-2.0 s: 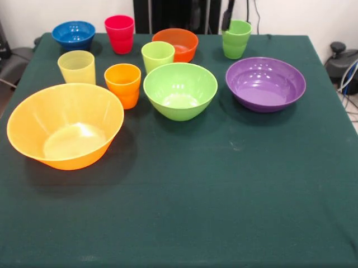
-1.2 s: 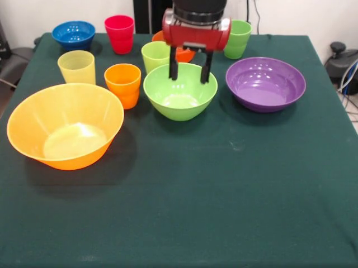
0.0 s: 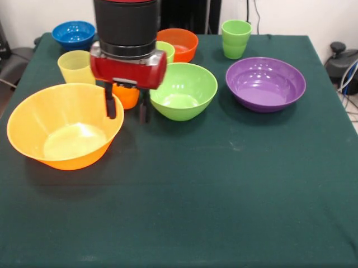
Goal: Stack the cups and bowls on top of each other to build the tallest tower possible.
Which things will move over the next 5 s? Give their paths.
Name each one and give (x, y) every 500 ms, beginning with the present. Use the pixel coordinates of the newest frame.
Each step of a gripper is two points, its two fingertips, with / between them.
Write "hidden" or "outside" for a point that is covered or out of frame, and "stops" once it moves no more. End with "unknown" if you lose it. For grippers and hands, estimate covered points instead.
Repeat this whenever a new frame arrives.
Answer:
gripper: (142, 123)/(118, 118) (101, 119)/(78, 115) (65, 113)/(44, 108) (59, 116)/(38, 113) (69, 128)/(48, 126) (78, 127)/(56, 126) (84, 125)/(62, 125) (71, 127)/(49, 127) (52, 122)/(29, 121) (34, 118)/(11, 117) (23, 117)/outside

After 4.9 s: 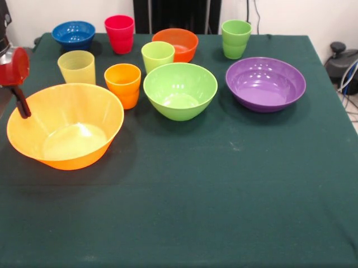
gripper: (25, 117)/(0, 117) (20, 118)/outside (22, 124)/outside (31, 131)/(8, 133) (34, 133)/(11, 136) (34, 133)/(11, 136) (33, 133)/(9, 135) (24, 129)/outside (18, 127)/outside (13, 126)/outside (12, 128)/outside

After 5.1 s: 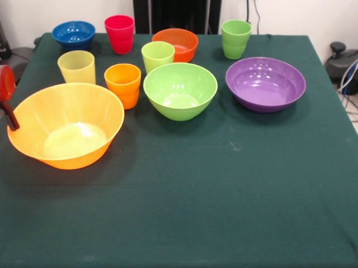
gripper: (14, 129)/outside (25, 134)/(3, 136) (26, 135)/(5, 136) (25, 134)/(4, 136) (18, 132)/outside (18, 132)/outside (17, 132)/outside (12, 129)/outside outside outside (2, 123)/outside

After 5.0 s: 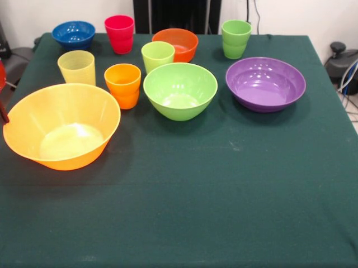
gripper: (2, 123)/outside outside (2, 120)/outside (12, 119)/outside (18, 119)/outside (15, 119)/(5, 120) (11, 118)/(11, 118) (14, 117)/(10, 118) (26, 116)/(4, 118) (29, 115)/(7, 118) (29, 115)/(7, 118)

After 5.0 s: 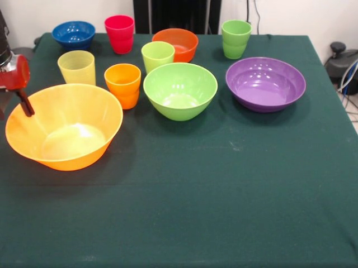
large orange bowl: (64, 127) (65, 127) (66, 127) (65, 125) (67, 123) (85, 127) (126, 131) (128, 140) (92, 150) (35, 143) (28, 144)
gripper: (29, 115)/(7, 118) (16, 117)/(16, 117) (17, 117)/(17, 117) (17, 112)/(17, 112) (9, 107)/(9, 107) (33, 121)/(33, 121) (77, 133)/(77, 133) (75, 135)/(75, 135) (44, 124)/(44, 124) (1, 107)/(1, 107) outside

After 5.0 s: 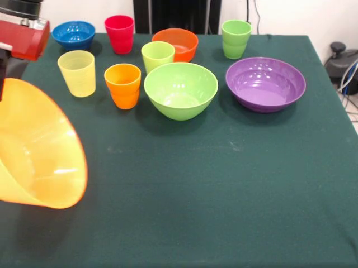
large orange bowl: (28, 144) (54, 154) (57, 158) (54, 152) (53, 146) (54, 145) (52, 146) (52, 146) (52, 147) (47, 150) (44, 153)
gripper: outside (27, 108)/(27, 108) (36, 115)/(36, 115) (31, 109)/(31, 109) (31, 103)/(31, 103) (36, 102)/(36, 102) (32, 102)/(32, 102) (35, 103)/(35, 103) (35, 101)/(35, 101) (28, 102)/(28, 102) (19, 100)/(19, 100)

